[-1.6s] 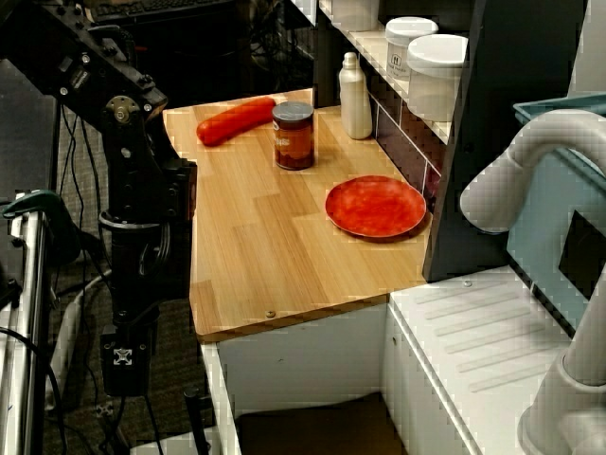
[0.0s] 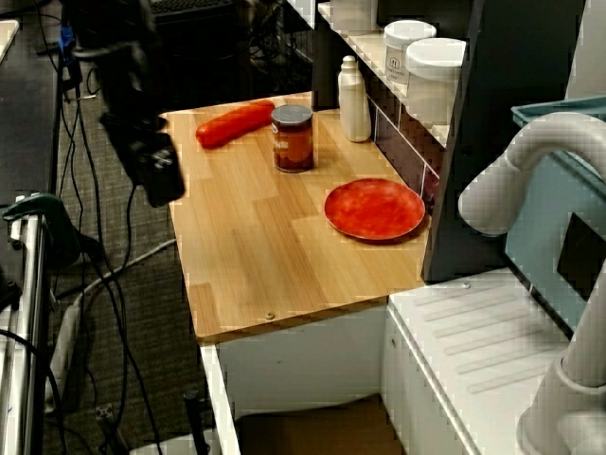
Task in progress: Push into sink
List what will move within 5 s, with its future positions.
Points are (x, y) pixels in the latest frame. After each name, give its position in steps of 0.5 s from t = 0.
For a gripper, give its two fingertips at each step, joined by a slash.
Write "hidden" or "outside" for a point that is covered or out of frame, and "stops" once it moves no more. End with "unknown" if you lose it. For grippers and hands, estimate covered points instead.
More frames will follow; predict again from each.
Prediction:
orange can of beans: (294, 136) (294, 136) (294, 136) (294, 136) (294, 136) (294, 136) (294, 136) (296, 146) (304, 166) (309, 178) (309, 178)
black robot gripper: (169, 201)/(157, 191) (178, 200)/(168, 191) (192, 186)/(183, 178) (214, 150)/(205, 143) (235, 114)/(227, 109) (255, 102)/(246, 97) (274, 106)/(263, 101) (281, 131)/(269, 126) (267, 179)/(258, 174) (248, 178)/(239, 173) (236, 136)/(227, 131)

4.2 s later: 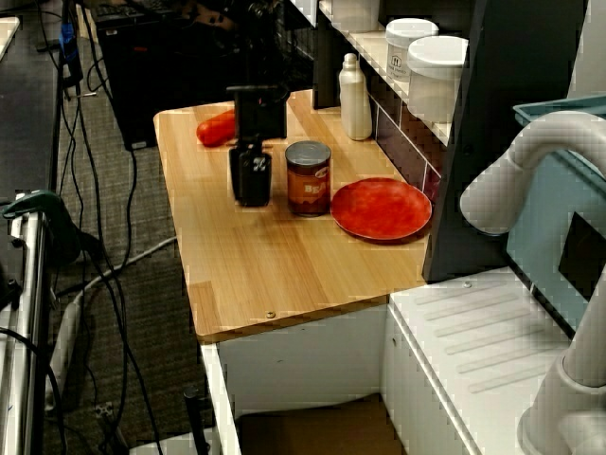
orange can of beans: (309, 178) (309, 178) (309, 178) (309, 180) (309, 187) (312, 203) (324, 249) (329, 267) stops
black robot gripper: (255, 204)/(246, 199) (243, 161)/(234, 156) (248, 134)/(240, 129) (276, 135)/(267, 129) (292, 155)/(282, 150) (302, 183)/(291, 178) (288, 244)/(277, 239) (281, 257)/(270, 252) (280, 238)/(270, 232) (278, 219)/(269, 213) (277, 208)/(269, 201)

